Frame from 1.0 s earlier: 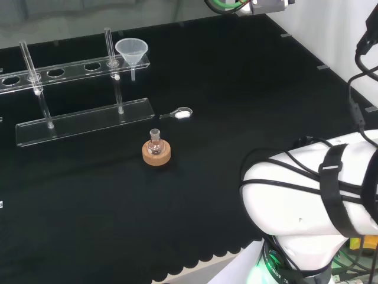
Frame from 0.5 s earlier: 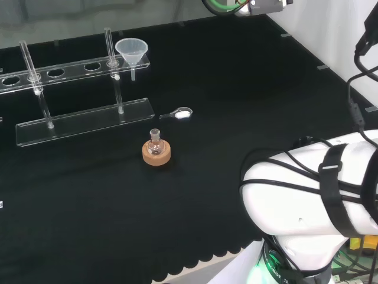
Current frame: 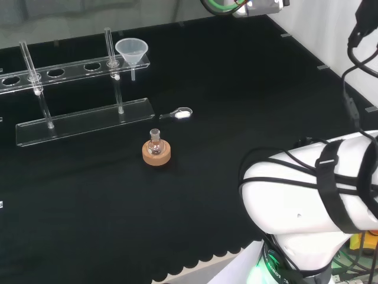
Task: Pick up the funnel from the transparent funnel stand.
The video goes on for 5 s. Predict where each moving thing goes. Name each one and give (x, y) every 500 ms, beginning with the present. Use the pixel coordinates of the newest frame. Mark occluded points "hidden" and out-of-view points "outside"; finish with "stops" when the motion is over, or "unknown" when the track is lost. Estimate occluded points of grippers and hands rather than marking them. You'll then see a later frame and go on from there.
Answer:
robot's hand: outside outside outside (146, 10) (124, 23) (120, 36) (122, 40) (125, 47) (125, 49) (125, 51) (133, 51)

